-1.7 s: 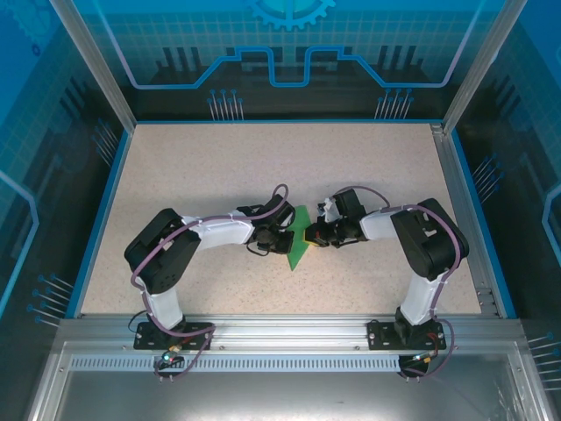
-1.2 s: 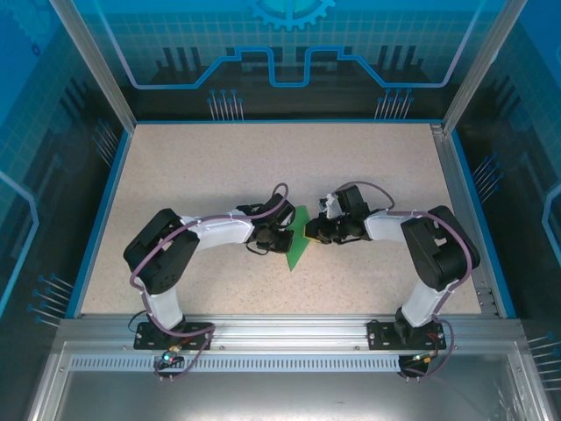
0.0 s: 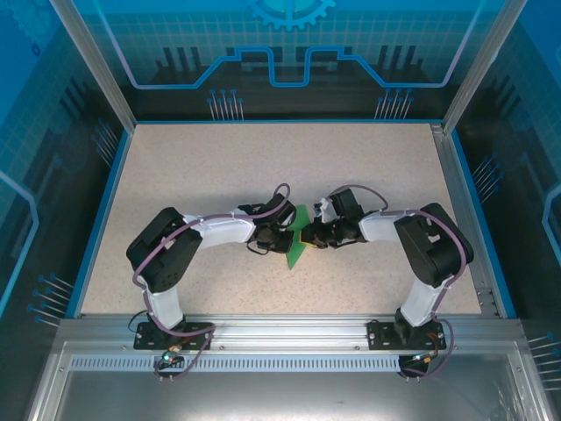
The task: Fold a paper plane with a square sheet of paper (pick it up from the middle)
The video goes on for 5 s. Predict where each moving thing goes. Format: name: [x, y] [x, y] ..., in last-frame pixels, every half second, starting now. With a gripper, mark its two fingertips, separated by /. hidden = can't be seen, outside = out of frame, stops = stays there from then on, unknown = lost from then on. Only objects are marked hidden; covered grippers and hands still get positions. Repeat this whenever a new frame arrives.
robot's left gripper: [284, 247]/[286, 248] [277, 243]/[289, 245] [291, 248]/[297, 248] [292, 260]/[296, 259] [292, 259]/[296, 259] [290, 260]/[294, 259] [297, 252]/[301, 250] [295, 263]/[299, 261] [294, 261]/[299, 259] [293, 261]/[297, 258] [290, 264]/[294, 260]

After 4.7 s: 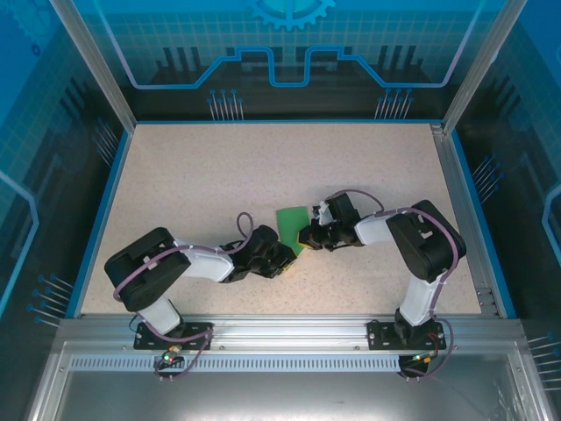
robot's left gripper: [290, 263]/[294, 259] [288, 267]/[292, 264] [283, 271]/[288, 267] [289, 257]/[294, 254] [287, 258]/[289, 257] [286, 258]/[288, 257] [285, 258]/[288, 257] [267, 262]/[272, 261] [270, 249]/[276, 247] stops
robot's right gripper: [298, 242]/[298, 242] [298, 242]/[298, 242] [298, 242]/[298, 242] [298, 242]/[298, 242] [300, 235]/[300, 235] [299, 245]/[299, 245] [314, 232]/[314, 233] [317, 223]/[322, 226] [304, 238]/[312, 242] [299, 240]/[307, 244] [291, 230]/[298, 234]

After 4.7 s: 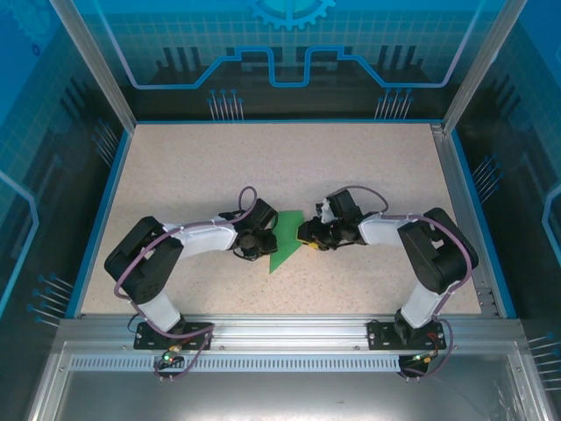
robot's left gripper: [267, 251]/[272, 250] [265, 251]/[272, 249] [270, 255]/[284, 255] [267, 256]/[284, 254] [277, 256]/[296, 257] [269, 256]/[288, 258] [272, 257]/[287, 259] [272, 257]/[282, 259] [273, 257]/[280, 258] stops
robot's right gripper: [297, 238]/[304, 242] [289, 226]/[295, 229] [288, 225]/[293, 228] [287, 221]/[295, 226] stops

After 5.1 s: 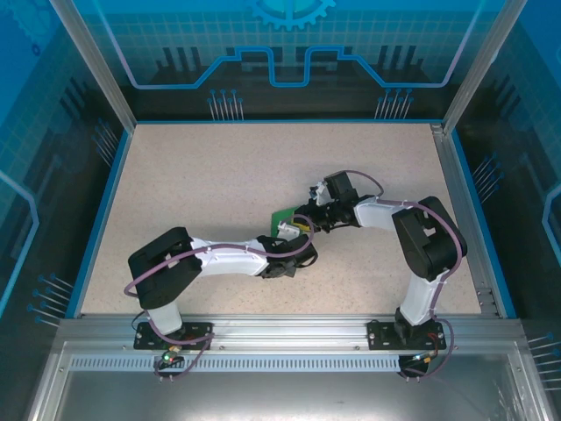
robot's right gripper: [292, 222]/[295, 225] [292, 223]/[295, 225] [293, 223]/[297, 226] [310, 217]/[318, 222] [296, 235]/[299, 237] [282, 234]/[284, 235] [283, 236]/[285, 237] [282, 235]/[285, 236] [288, 231]/[291, 232] [280, 234]/[283, 236] [278, 234]/[281, 235]

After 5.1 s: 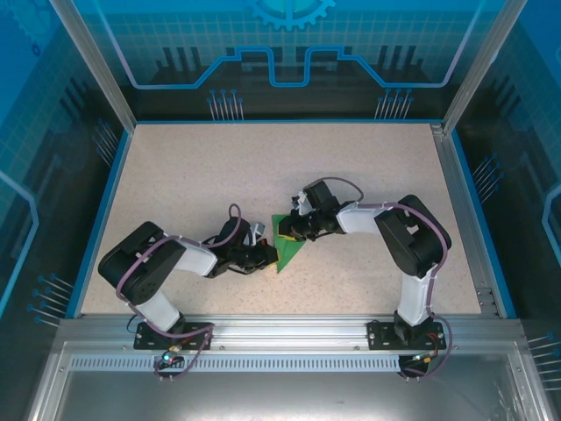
robot's left gripper: [279, 259]/[280, 259] [279, 259]/[280, 259] [279, 260]/[280, 259] [276, 262]/[280, 260] [276, 263]/[278, 262] [279, 265]/[280, 265] [276, 274]/[281, 272] [269, 251]/[273, 249] [284, 247]/[288, 244] [286, 257]/[289, 255] [290, 264]/[293, 262]

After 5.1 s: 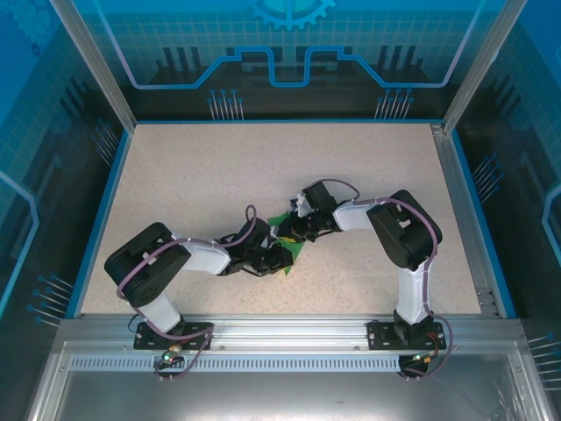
robot's left gripper: [290, 267]/[294, 265] [282, 283]/[286, 281] [256, 265]/[262, 261] [281, 255]/[285, 252] [289, 258]/[292, 257] [290, 264]/[291, 263] [287, 268]/[287, 268] stops
robot's right gripper: [279, 237]/[281, 238] [279, 237]/[281, 239] [278, 236]/[281, 238] [280, 237]/[283, 238] [281, 237]/[284, 238] [292, 228]/[295, 230] [281, 233]/[282, 234] [310, 212]/[312, 213] [284, 239]/[284, 239] [287, 244]/[288, 244] [293, 228]/[295, 229]

